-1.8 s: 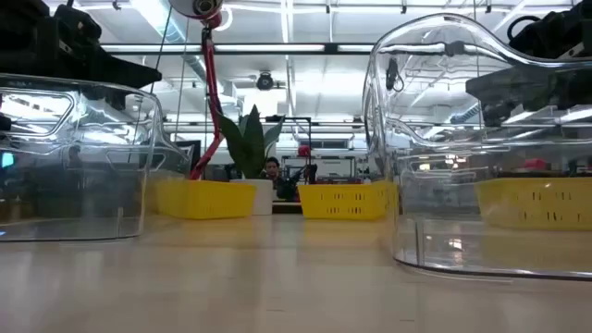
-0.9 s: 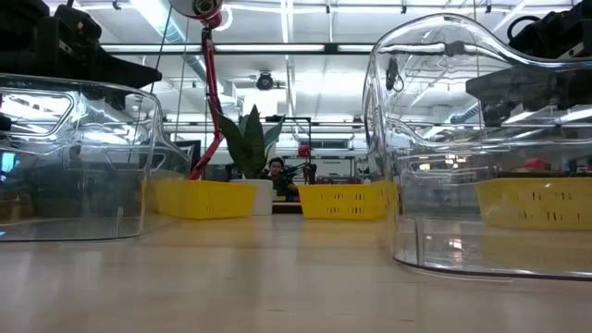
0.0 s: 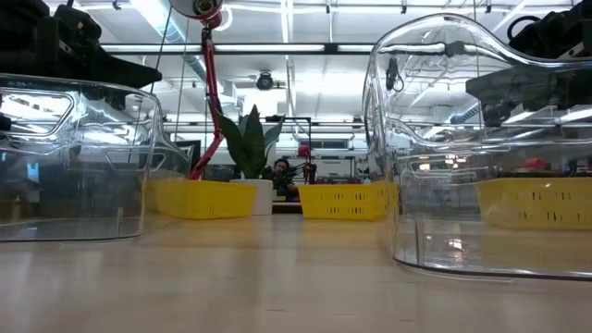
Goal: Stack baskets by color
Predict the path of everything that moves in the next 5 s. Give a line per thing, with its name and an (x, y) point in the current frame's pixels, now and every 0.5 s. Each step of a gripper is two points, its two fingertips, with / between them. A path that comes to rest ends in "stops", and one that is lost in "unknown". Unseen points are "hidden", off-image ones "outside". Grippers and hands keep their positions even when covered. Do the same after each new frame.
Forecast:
yellow perforated basket: (340, 202) (340, 202) (340, 202) (340, 202) (340, 202) (340, 202) (340, 201) (327, 199) (315, 196) (313, 198) (313, 201)
robot's left gripper: (159, 77)/(158, 76) (158, 50)/(157, 48) (168, 72)/(167, 70) (203, 84)/(203, 84) (258, 109)/(259, 109) (313, 132)/(314, 133) (341, 176)/(340, 177) (315, 200)/(315, 201) (304, 185)/(308, 184) (294, 173)/(296, 174) (309, 169)/(312, 172)

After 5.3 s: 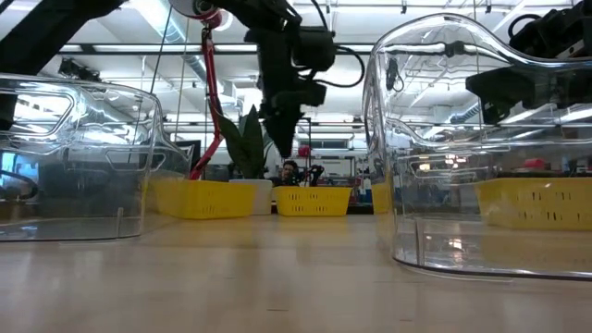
robot's left gripper: (280, 157)/(284, 158) (281, 179)/(288, 181) (384, 140)/(391, 139) (409, 154)/(409, 154) (381, 149)/(382, 149) (414, 131)/(421, 132) (380, 131)/(385, 130) (320, 91)/(322, 86) (306, 108)/(309, 108) (305, 113)/(307, 113) (305, 115)/(307, 114)
robot's right gripper: (463, 84)/(461, 86) (462, 83)/(461, 85) (462, 83)/(461, 85) (462, 85)/(460, 87) (462, 85)/(461, 87) (462, 85)/(461, 86) (462, 85)/(461, 86) (461, 71)/(460, 72) (448, 41)/(448, 43) (424, 86)/(424, 86) (477, 134)/(466, 135)

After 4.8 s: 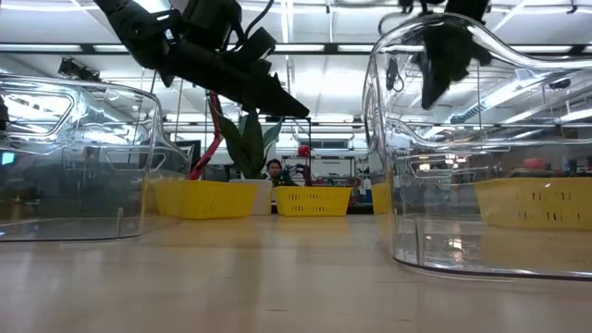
yellow perforated basket: (313, 201) (313, 201) (313, 201) (313, 201) (313, 201) (313, 201) (313, 201) (317, 201) (323, 201) (329, 201) (329, 201)
clear plastic bin: (457, 190) (457, 190) (453, 189) (434, 189) stops
robot's left gripper: (305, 114)/(307, 113) (304, 117)/(307, 116) (304, 118)/(306, 117) (304, 118)/(306, 117) (301, 120)/(304, 119) (279, 105)/(283, 104) (267, 107)/(271, 106) (262, 115)/(266, 114) (262, 115)/(266, 114) (253, 120)/(257, 120) (252, 86)/(253, 83)
robot's right gripper: (428, 112)/(426, 111) (502, 163)/(486, 165) (444, 180)/(443, 180) (407, 188)/(406, 188) (380, 142)/(378, 137) (331, 134)/(332, 132) (305, 185)/(304, 181) (318, 195)/(318, 195) (325, 195)/(324, 193) (314, 159)/(314, 158) (348, 84)/(346, 88)

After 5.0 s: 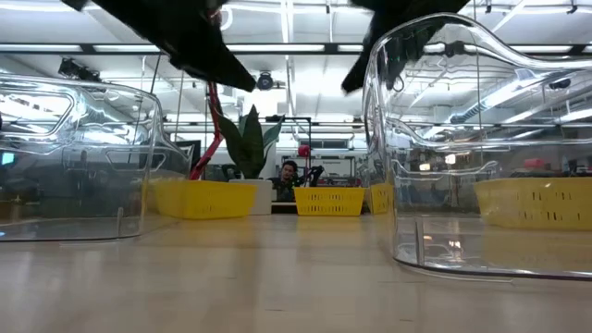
clear plastic bin: (490, 155) (490, 155) (490, 155) (490, 155) (480, 157) (437, 161) (429, 162) (426, 162) (421, 162) (413, 162) (407, 162)
gray plastic basket: hidden hidden hidden hidden hidden hidden (518, 37) (545, 39) hidden hidden hidden
robot's left gripper: (252, 86)/(253, 83) outside outside (215, 7)/outside (218, 17)/(218, 12) (219, 14)/(219, 9) (222, 9)/(223, 2) (220, 10)/(220, 3) (223, 13)/(224, 7) (227, 4)/outside (226, 7)/(226, 1)
robot's right gripper: (348, 84)/(346, 88) outside outside outside outside outside outside outside outside outside (525, 92)/(531, 92)

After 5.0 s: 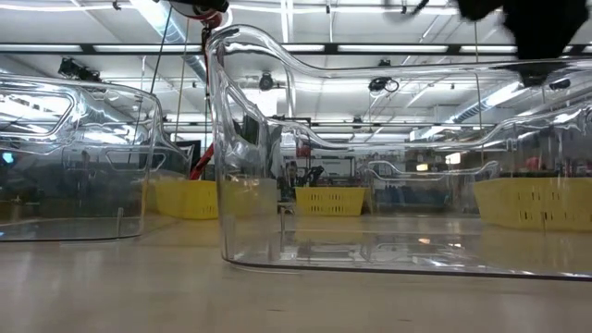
yellow perforated basket: (540, 203) (540, 203) (406, 192) (283, 199) (265, 200) (257, 200) (257, 200) (257, 200) (257, 200) (253, 200) (248, 200)
clear plastic bin: (407, 162) (407, 162) (407, 162) (407, 162) (407, 162) (407, 162) (407, 162) (407, 162) (421, 162) (397, 168) (381, 169)
robot's left gripper: (226, 7)/(226, 1) (219, 20)/(219, 15) (219, 20)/(219, 16) (216, 19)/(216, 15) (197, 16)/(196, 12) (207, 26)/(208, 23) (225, 40)/(227, 37) (225, 40)/(227, 37) (224, 40)/(226, 37) (215, 37)/(216, 35) (192, 67)/(196, 71)
robot's right gripper: (525, 92)/(531, 92) (477, 191)/(493, 187) (361, 171)/(363, 173) (249, 180)/(252, 183) (298, 82)/(301, 92) outside outside outside outside outside outside

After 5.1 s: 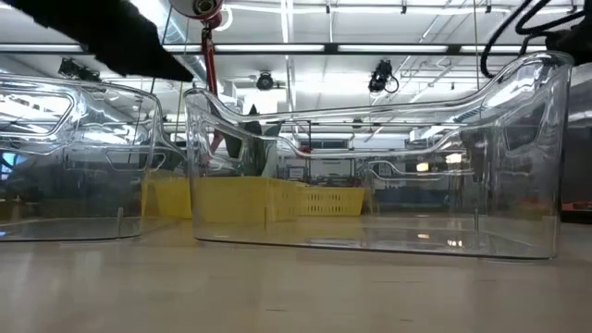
clear plastic bin: (378, 169) (378, 169) (377, 169) (376, 169) (363, 169) (352, 171) (354, 173) stops
gray plastic basket: (541, 148) (541, 166) (541, 184) (541, 191) (539, 191) (536, 189) (539, 189) stops
robot's left gripper: (187, 74)/(192, 78) (178, 86)/(184, 90) (179, 85)/(185, 89) (180, 85)/(186, 88) (180, 85)/(186, 88) (180, 85)/(186, 88) (180, 85)/(186, 88) (180, 86)/(186, 89) (181, 85)/(187, 88) (187, 83)/(193, 86) (219, 42)/(224, 44)
robot's right gripper: outside outside outside outside/(589, 121) outside (588, 218)/(588, 218) (557, 221)/(557, 221) (536, 191)/(543, 191) (501, 167)/(520, 171) (398, 96)/(405, 107) (355, 47)/(350, 62)

